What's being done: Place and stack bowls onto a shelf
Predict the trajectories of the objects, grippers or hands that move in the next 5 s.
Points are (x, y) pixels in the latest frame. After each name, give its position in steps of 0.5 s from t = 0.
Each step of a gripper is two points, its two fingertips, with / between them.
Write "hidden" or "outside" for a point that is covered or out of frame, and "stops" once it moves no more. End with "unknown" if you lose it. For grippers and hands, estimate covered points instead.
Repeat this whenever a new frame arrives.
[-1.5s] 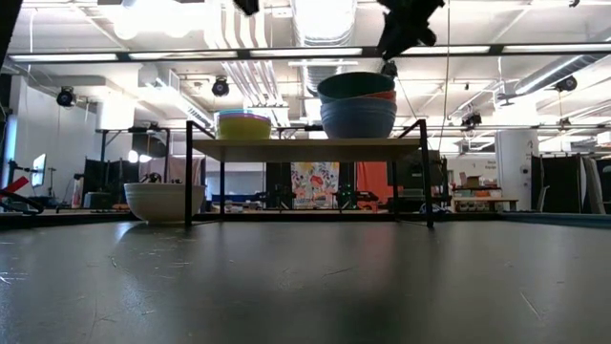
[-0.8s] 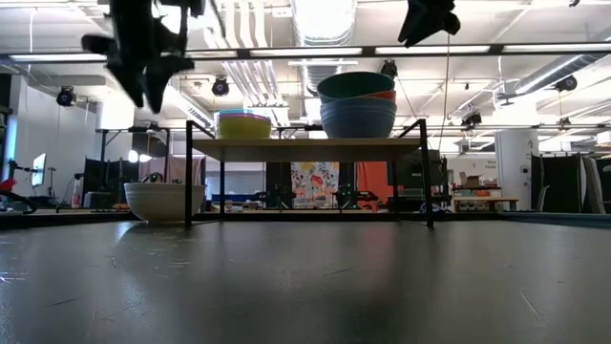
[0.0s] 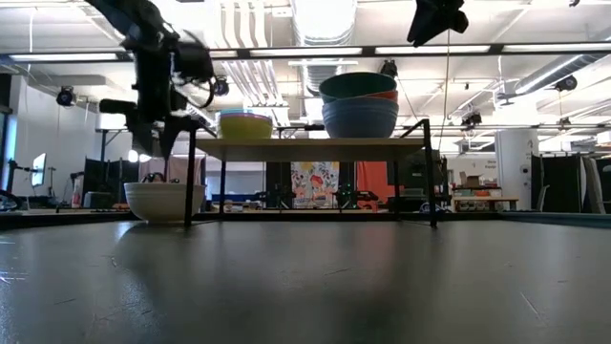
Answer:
white bowl: (165, 203) (168, 203) (172, 203) (179, 196) (187, 190) (180, 146) (197, 109) (275, 49) (333, 40) (359, 70) (357, 87)
left gripper: (149, 158)/(166, 160) (139, 178)/(155, 176) (129, 199)/(144, 193) (138, 191)/(149, 186) (148, 182)/(155, 179) (145, 133)/(153, 129) (162, 97)/(169, 93) (238, 53)/(244, 47) (295, 54)/(302, 47) (323, 76)/(330, 71) (320, 87)/(328, 83)
right gripper: (408, 41)/(415, 48) (409, 43)/(416, 49) (410, 44)/(417, 51) (411, 44)/(418, 51) (412, 45)/(420, 52) (415, 47)/(423, 54) (415, 47)/(423, 54) (415, 47)/(423, 54) (415, 48)/(423, 54) (415, 48)/(423, 54) (422, 52)/(428, 57)

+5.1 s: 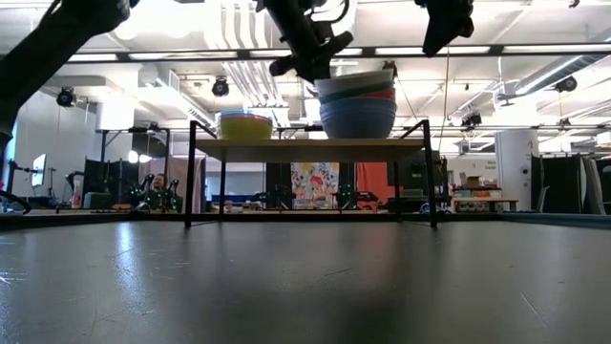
left gripper: (320, 89)/(327, 85) (317, 75)/(326, 71) (314, 62)/(326, 57) (259, 40)/(267, 36) (204, 18)/(208, 15) (179, 55)/(185, 49) (172, 113)/(177, 107) (161, 148)/(163, 144) (157, 159)/(159, 155) (159, 154)/(161, 149) (160, 130)/(164, 122)
right gripper: (423, 53)/(430, 57) (426, 57)/(432, 62) (429, 62)/(433, 67) (453, 47)/(455, 55) (477, 33)/(476, 43) (483, 45)/(482, 57) (473, 71)/(472, 81) (466, 95)/(467, 105) (464, 107)/(467, 117) stops

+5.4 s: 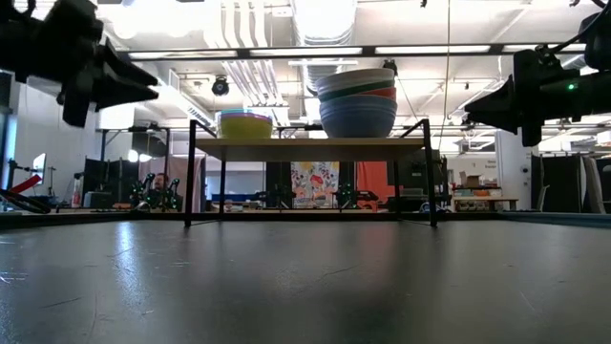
left gripper: (158, 96)/(158, 81) (154, 78)/(154, 71) (150, 85)/(152, 71) (151, 100)/(158, 89) (149, 106)/(158, 99) stops

